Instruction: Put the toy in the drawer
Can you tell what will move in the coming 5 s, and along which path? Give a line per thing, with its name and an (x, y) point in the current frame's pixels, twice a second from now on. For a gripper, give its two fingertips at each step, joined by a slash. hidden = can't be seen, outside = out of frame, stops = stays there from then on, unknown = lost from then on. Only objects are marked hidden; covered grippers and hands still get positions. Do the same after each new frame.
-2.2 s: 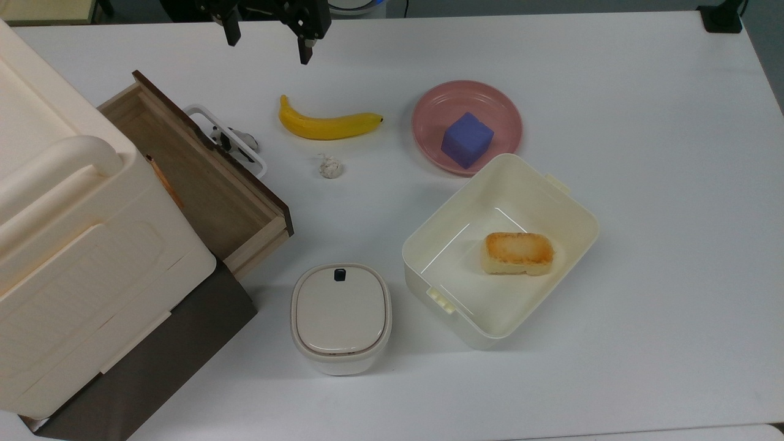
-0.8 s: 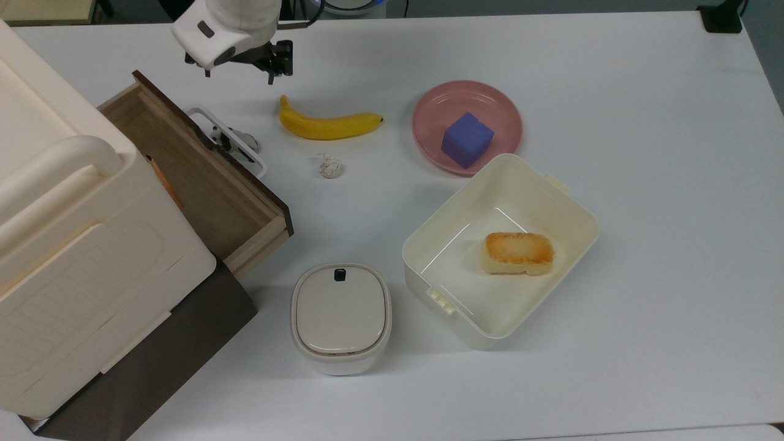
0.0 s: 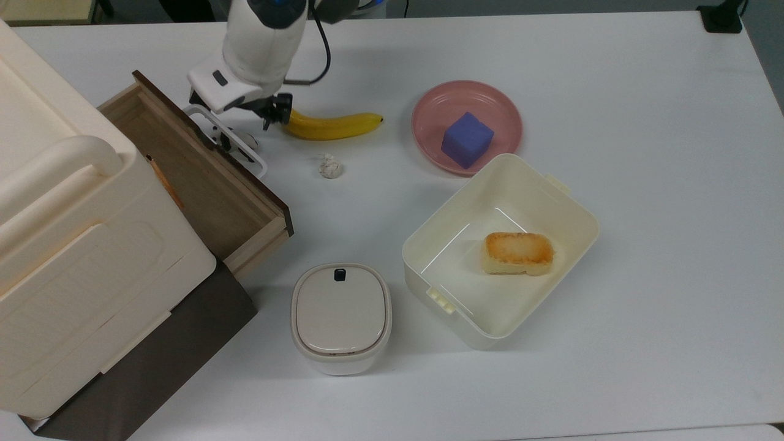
gripper: (211, 114)/(263, 125) (217, 125)/(265, 145) (218, 125)/(266, 145) (218, 125)/(266, 145) (217, 125)/(266, 145) (216, 125)/(264, 145) (210, 105)/(261, 128) (219, 91)/(270, 114) (228, 80)/(279, 103) (228, 80)/(279, 103) (219, 97)/(271, 121)

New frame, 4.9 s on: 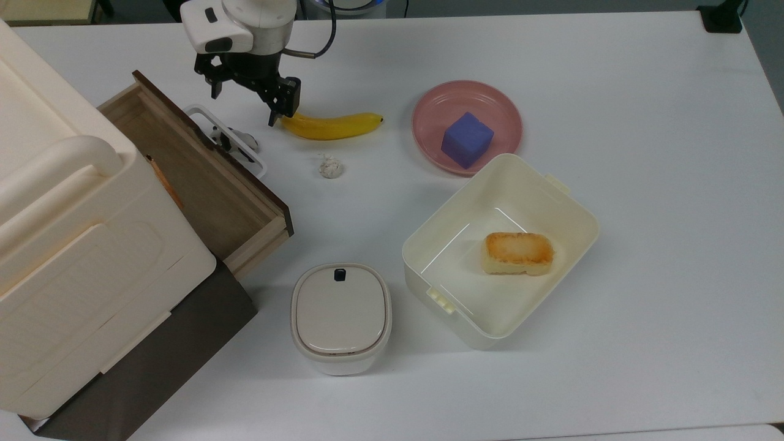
gripper: (219, 96)/(270, 120) (222, 101)/(273, 125) (220, 100)/(271, 124) (217, 94)/(269, 118) (217, 91)/(268, 116) (216, 91)/(268, 116) (216, 91)/(268, 116) (216, 91)/(267, 116) (211, 83)/(263, 110) (211, 73)/(263, 100) (227, 96)/(278, 118)

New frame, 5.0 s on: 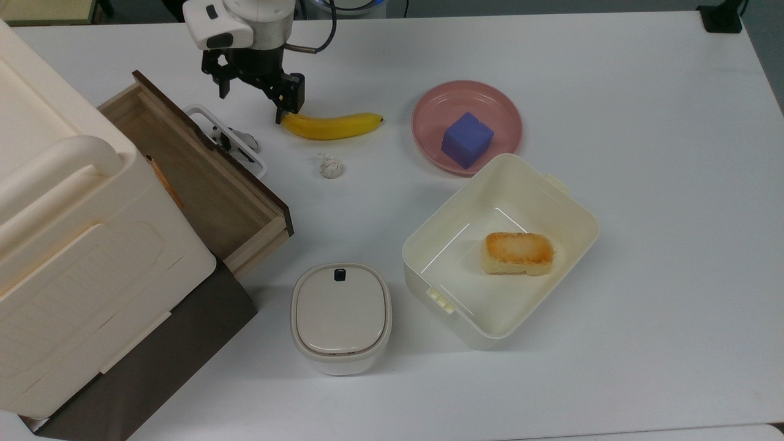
small grey and black toy: (234, 141) (234, 141) (234, 141) (234, 141) (234, 141) (232, 144) (232, 144) (237, 140) (243, 135) (249, 132) (249, 129)
gripper: (227, 95)/(277, 118) (223, 108)/(271, 130) (226, 122)/(273, 143) (217, 127)/(263, 151) (214, 131)/(260, 154) (215, 138)/(251, 155) (221, 142)/(243, 152) (230, 146)/(242, 151) (225, 138)/(243, 148) (230, 106)/(266, 143) (248, 89)/(274, 130)

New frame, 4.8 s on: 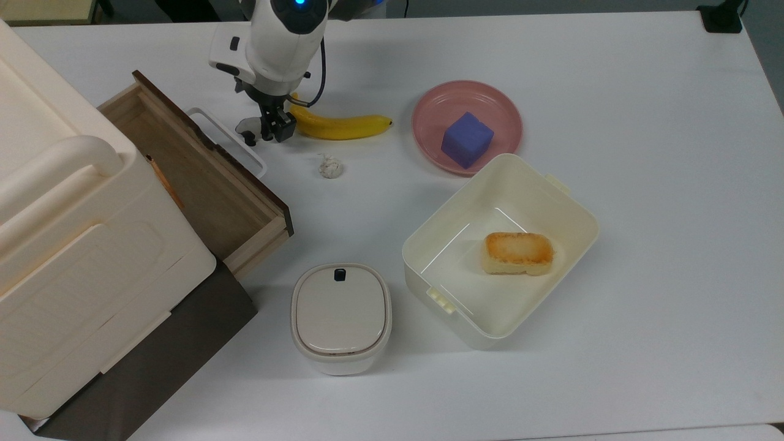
small grey and black toy: (249, 131) (250, 127) (243, 124) (239, 126) (223, 119) (214, 111) (173, 114) (144, 132) (186, 205) (185, 224) (185, 224)
wooden drawer with white handle: (192, 176) (192, 176) (192, 176) (192, 176) (180, 184) stops
gripper: (242, 92)/(270, 133) (249, 91)/(273, 130) (251, 106)/(262, 123) (252, 114)/(263, 131) (228, 107)/(241, 123) (219, 94)/(234, 110) (180, 96)/(191, 112) (148, 127)/(157, 143) (132, 114)/(152, 148) (125, 94)/(149, 135) (229, 9)/(274, 47)

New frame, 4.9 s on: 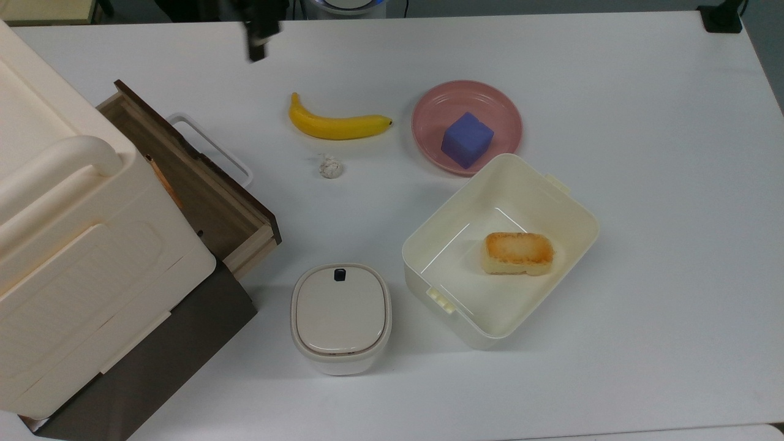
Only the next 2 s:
gripper: (211, 19)/(252, 58) outside/(325, 3) (253, 10)/(322, 22) (246, 12)/(314, 25) (237, 6)/(305, 20)

